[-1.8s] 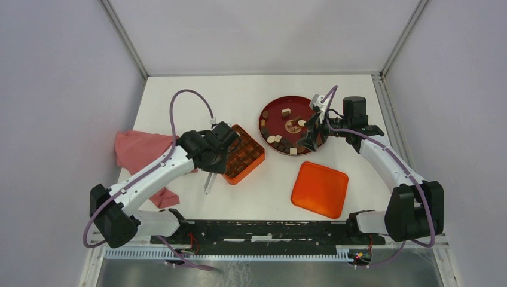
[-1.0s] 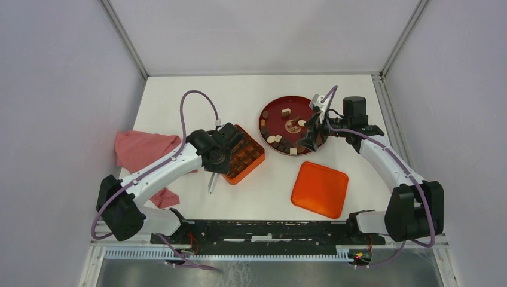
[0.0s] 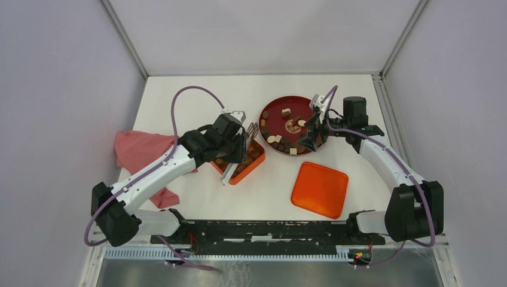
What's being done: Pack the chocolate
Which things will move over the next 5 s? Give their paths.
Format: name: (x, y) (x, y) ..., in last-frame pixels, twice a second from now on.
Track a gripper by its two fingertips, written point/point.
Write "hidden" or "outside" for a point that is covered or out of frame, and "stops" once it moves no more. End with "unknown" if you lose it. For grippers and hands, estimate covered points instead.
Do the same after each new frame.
metal tongs: (239, 154) (267, 134) (275, 125) (264, 123) (260, 124) (260, 124) (263, 124) (264, 124) (267, 125) stops
robot's left gripper: (240, 158)/(247, 158) (273, 134)/(278, 134) (274, 132)/(279, 134) (262, 127)/(267, 130) (257, 127)/(261, 131) (258, 125)/(264, 129) (261, 127)/(267, 132) (264, 128)/(269, 132) (267, 130)/(272, 133) (268, 130)/(272, 133) (269, 126)/(274, 129)
robot's right gripper: (297, 141)/(304, 125) (309, 134)/(318, 117) (309, 136)/(319, 121) (309, 138)/(318, 123) stops

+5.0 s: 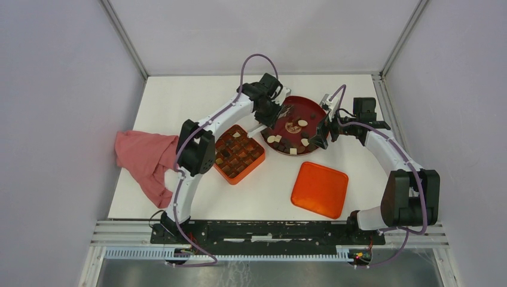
metal tongs: (270, 122) (257, 124) (231, 143) (221, 152) (220, 155) (220, 157) (221, 156) (236, 146) (258, 129) (270, 121) (272, 121)
brown chocolate piece: (289, 109) (278, 107) (250, 123) hidden hidden hidden hidden hidden (231, 140) stops
robot's left gripper: (269, 126)/(273, 129) (256, 129)/(261, 132) (230, 149)/(236, 151) (217, 158)/(223, 160) (215, 162)/(222, 164) (216, 163)/(222, 165) (215, 163)/(223, 166) (232, 154)/(238, 155) (265, 131)/(269, 132) (269, 124)/(275, 126) (270, 124)/(276, 126)

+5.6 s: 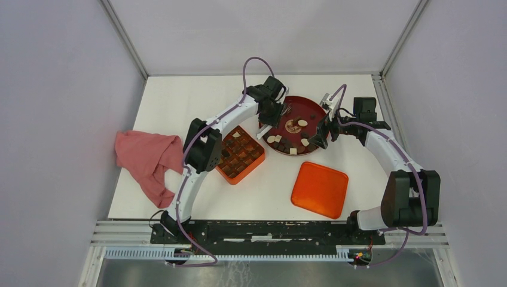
metal tongs: (274, 122) (273, 121) (244, 132) (227, 149) (227, 151) (227, 154) (228, 155) (228, 153) (234, 150) (246, 149) (256, 149)
white rectangular chocolate: (288, 109) (287, 107) (265, 109) (243, 125) hidden hidden (243, 140) (243, 141) hidden hidden hidden
robot's left gripper: (272, 126)/(278, 128) (271, 125)/(276, 127) (243, 136)/(249, 138) (225, 153)/(232, 155) (224, 154)/(230, 156) (225, 158)/(231, 159) (225, 158)/(232, 160) (226, 158)/(233, 160) (234, 155)/(239, 156) (247, 153)/(252, 154) (259, 155)/(264, 157)

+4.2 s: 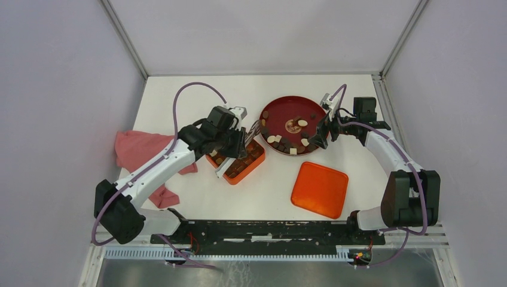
metal tongs: (239, 148) (251, 150) (259, 148) (265, 147) (268, 147) (268, 148) (269, 145) (267, 143) (261, 140) (238, 135) (217, 139)
white square chocolate: (278, 138) (278, 138) hidden hidden hidden hidden hidden hidden hidden (242, 108) (229, 112)
robot's left gripper: (241, 153)/(246, 155) (252, 155)/(257, 156) (260, 153)/(266, 155) (262, 153)/(269, 155) (262, 153)/(270, 156) (262, 154)/(269, 157) (263, 152)/(269, 154) (265, 146)/(271, 148) (260, 146)/(267, 149) (237, 137)/(244, 138) (215, 143)/(223, 144)
robot's right gripper: (308, 139)/(317, 124) (308, 139)/(317, 124) (308, 139)/(317, 124) (308, 139)/(317, 124) (308, 139)/(317, 124) (308, 139)/(317, 124) (308, 139)/(317, 124) (308, 139)/(318, 124) (308, 139)/(317, 124) (295, 152)/(299, 132) (261, 147)/(264, 130)

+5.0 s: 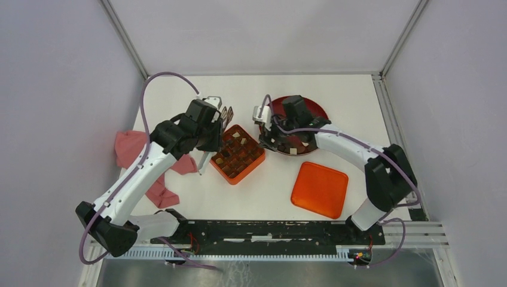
metal tongs: (215, 140) (206, 145) (203, 148) (203, 150) (203, 149) (202, 148) (204, 157) (205, 168) (208, 171) stops
white square chocolate: (227, 113) (217, 116) (214, 118) (214, 119) (214, 116) (214, 115) (217, 125) (219, 142) hidden hidden hidden
robot's left gripper: (214, 144)/(222, 145) (203, 149)/(211, 149) (203, 152)/(210, 152) (204, 153)/(211, 154) (204, 152)/(211, 152) (204, 150)/(211, 151) (206, 160)/(213, 160) (205, 170)/(212, 171) (206, 177)/(213, 177) stops
robot's right gripper: (259, 145)/(261, 129) (245, 134)/(249, 126) (246, 138)/(249, 133) (247, 135)/(247, 135) (245, 123)/(245, 123) (247, 125)/(247, 125) (248, 131)/(250, 130) (242, 119)/(254, 110) (282, 136)/(289, 124) (286, 132)/(291, 120) (287, 132)/(292, 119)

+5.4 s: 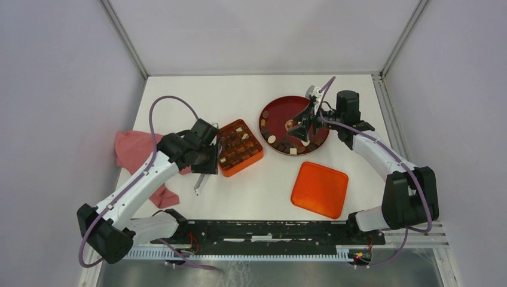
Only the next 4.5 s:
metal tongs: (209, 165) (240, 147) (254, 141) (267, 135) (276, 132) (277, 131) (277, 131) (270, 126) (247, 142) (220, 164)
dark chocolate piece: hidden (296, 121) (296, 121) (296, 121) (296, 121) (296, 120) (296, 119) (292, 107) hidden hidden
robot's left gripper: (208, 172)/(217, 172) (241, 152)/(248, 153) (270, 136)/(276, 138) (273, 132)/(279, 135) (272, 135)/(278, 139) (272, 135)/(278, 139) (276, 133)/(280, 136) (273, 132)/(275, 134) (238, 152)/(242, 153) (216, 170)/(220, 172)
robot's right gripper: (287, 132)/(293, 119) (301, 127)/(309, 115) (318, 121)/(327, 110) (317, 124)/(325, 115) (316, 126)/(324, 116) (316, 126)/(324, 116) (316, 126)/(324, 116) (316, 127)/(324, 117) (315, 127)/(322, 117) (309, 130)/(316, 120)

